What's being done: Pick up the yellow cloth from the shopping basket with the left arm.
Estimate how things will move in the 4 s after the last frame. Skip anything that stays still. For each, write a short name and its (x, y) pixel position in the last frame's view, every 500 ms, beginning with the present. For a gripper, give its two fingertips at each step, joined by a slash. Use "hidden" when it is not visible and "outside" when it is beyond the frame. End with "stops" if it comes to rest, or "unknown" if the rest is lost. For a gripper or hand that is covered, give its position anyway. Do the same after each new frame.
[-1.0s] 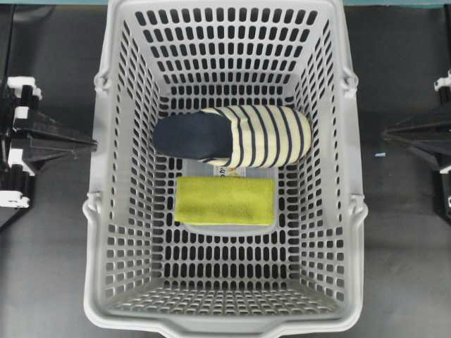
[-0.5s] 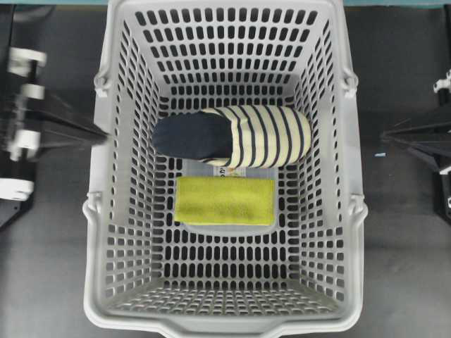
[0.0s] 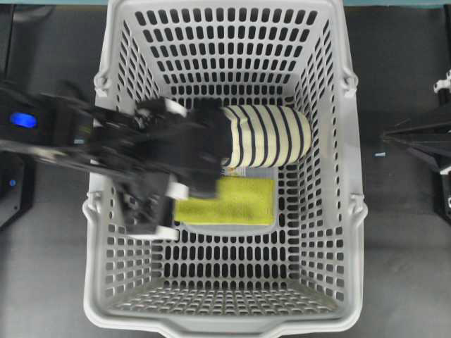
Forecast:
yellow cloth: (224, 201) (224, 201) (223, 203) (225, 202) (234, 186) (226, 165) (226, 159) stops
robot's left gripper: (214, 184)/(214, 189) (243, 184)/(243, 232) (239, 193)/(239, 238) (238, 207)/(238, 218) (257, 173)/(257, 188) (246, 160)/(247, 175) (246, 153)/(247, 167) stops
robot's right gripper: (399, 138)/(399, 127) (405, 137)/(404, 126) (405, 137)/(404, 126) (407, 137)/(406, 126) (415, 136)/(414, 126) stops

